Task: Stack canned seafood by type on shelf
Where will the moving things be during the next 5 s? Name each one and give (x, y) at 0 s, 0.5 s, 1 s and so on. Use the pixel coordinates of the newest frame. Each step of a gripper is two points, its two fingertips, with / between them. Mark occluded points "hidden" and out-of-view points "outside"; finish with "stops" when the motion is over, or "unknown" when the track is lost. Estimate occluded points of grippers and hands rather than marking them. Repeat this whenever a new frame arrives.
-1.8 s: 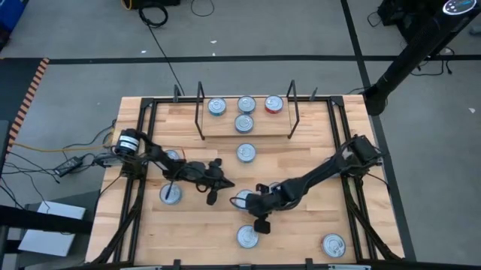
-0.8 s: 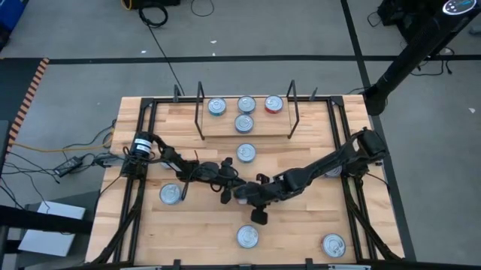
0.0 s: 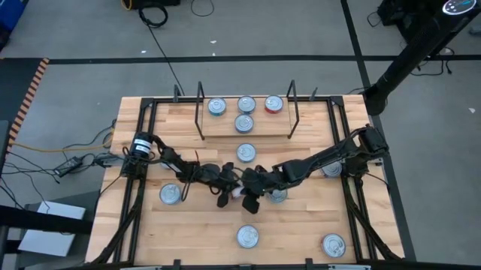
red-labeled can: (240, 191) (248, 194) (255, 198) (255, 200) (254, 199) (251, 197) (247, 198) (246, 204) (245, 208) (245, 201) (243, 197)
robot's left gripper: (244, 191)/(244, 191) (245, 191)/(245, 191) (246, 190)/(246, 190) (247, 189)/(247, 189) (251, 186)/(251, 186) (250, 188)/(250, 188) (247, 196)/(247, 196) (248, 196)/(247, 196) (236, 198)/(236, 198) (231, 210)/(231, 210) (239, 200)/(239, 200)
robot's right gripper: (241, 192)/(241, 192) (245, 191)/(246, 186) (254, 198)/(256, 186) (265, 211)/(265, 210) (264, 212)/(264, 211) (258, 205)/(258, 205) (255, 191)/(255, 190) (255, 191)/(256, 189) (254, 211)/(254, 210) (248, 194)/(249, 193) (251, 188)/(253, 184)

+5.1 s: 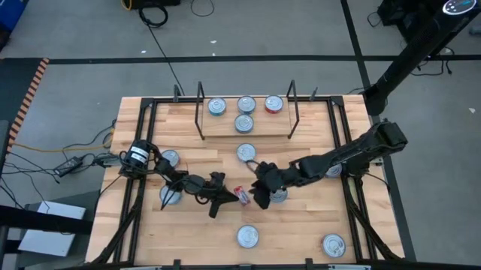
red-labeled can: (242, 196) hidden hidden hidden (270, 157) (262, 127) (271, 118) (274, 119) hidden (275, 121) (275, 121)
robot's left gripper: (239, 199)/(239, 199) (232, 206)/(232, 206) (230, 206)/(230, 206) (230, 206)/(230, 206) (230, 205)/(230, 205) (231, 203)/(231, 203) (231, 203)/(231, 203) (231, 203)/(231, 203) (232, 200)/(232, 200) stops
robot's right gripper: (249, 191)/(252, 186) (238, 198)/(247, 188) (240, 202)/(252, 191) (244, 203)/(252, 195) (256, 177)/(259, 170) (263, 134)/(263, 128) (271, 131)/(271, 124) (273, 135)/(274, 123) (266, 133)/(269, 128) (262, 128)/(262, 128) (267, 128)/(267, 128)

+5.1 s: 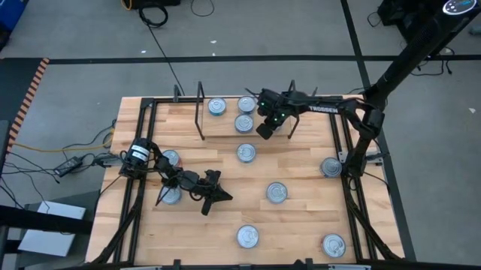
robot's left gripper: (232, 198)/(232, 198) (232, 198)/(232, 198) (230, 181)/(230, 181) (234, 161)/(234, 161) (225, 180)/(225, 180) (192, 191)/(192, 191) (205, 178)/(205, 178) (238, 165)/(238, 165) (245, 162)/(244, 166) (243, 159)/(242, 164) (242, 159)/(242, 160)
robot's right gripper: (268, 127)/(268, 127) (268, 125)/(268, 125) (259, 127)/(259, 127) (252, 148)/(252, 148) (275, 153)/(275, 153) (280, 148)/(281, 147) (272, 151)/(272, 150) stops

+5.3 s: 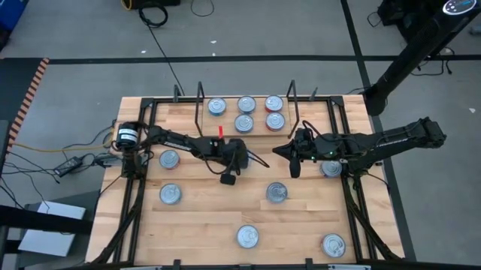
teal-labeled can: (243, 157) (244, 175) (242, 182) (240, 181) (240, 179) (241, 178) (241, 178) (241, 177) (242, 177) hidden hidden
robot's left gripper: (242, 166)/(242, 166) (245, 179)/(245, 179) (243, 182)/(243, 182) (246, 172)/(246, 172) (251, 166)/(251, 170) (244, 165)/(246, 176) (240, 169)/(245, 181) (239, 169)/(244, 180) (240, 171)/(245, 181) (241, 174)/(244, 180) (228, 149)/(231, 155)
robot's right gripper: (273, 151)/(273, 150) (275, 159)/(275, 158) (277, 166)/(277, 165) (277, 165)/(277, 165) (277, 166)/(277, 165) (278, 170)/(278, 169) (281, 177)/(281, 176) stops

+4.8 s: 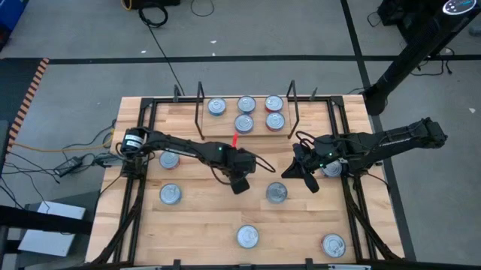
robot's left gripper: (237, 167)/(240, 174) (220, 131)/(223, 137) (217, 124)/(219, 130) (219, 124)/(222, 133) (219, 128)/(222, 136) (219, 124)/(222, 133) (245, 134)/(248, 142) (258, 159)/(258, 159) (242, 153)/(242, 153) (237, 149)/(237, 149) (237, 149)/(237, 149)
robot's right gripper: (282, 178)/(282, 177) (282, 178)/(282, 177) (281, 175)/(281, 174) (280, 174)/(280, 173) (280, 174)/(280, 173) (280, 174)/(280, 173) (280, 171)/(279, 170) (284, 177)/(284, 177) (309, 170)/(309, 170) (321, 163)/(321, 163) (325, 165)/(325, 165)

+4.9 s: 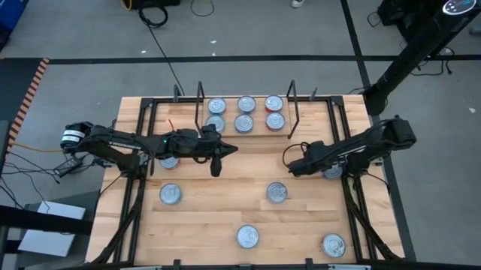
robot's left gripper: (238, 149)/(238, 149) (237, 148)/(237, 149) (237, 149)/(237, 149) (237, 149)/(237, 149) (237, 149)/(237, 149) (237, 149)/(237, 149) (237, 149)/(237, 149) (237, 149)/(237, 149) (233, 152)/(233, 152) (229, 155)/(229, 155) (236, 159)/(236, 159)
robot's right gripper: (324, 164)/(324, 164) (329, 165)/(329, 165) (306, 171)/(306, 171) (286, 168)/(287, 168) (316, 149)/(316, 149) (324, 146)/(324, 146) (320, 148)/(320, 148) (294, 159)/(294, 159) (265, 171)/(265, 171) (245, 176)/(245, 175) (264, 193)/(264, 192)

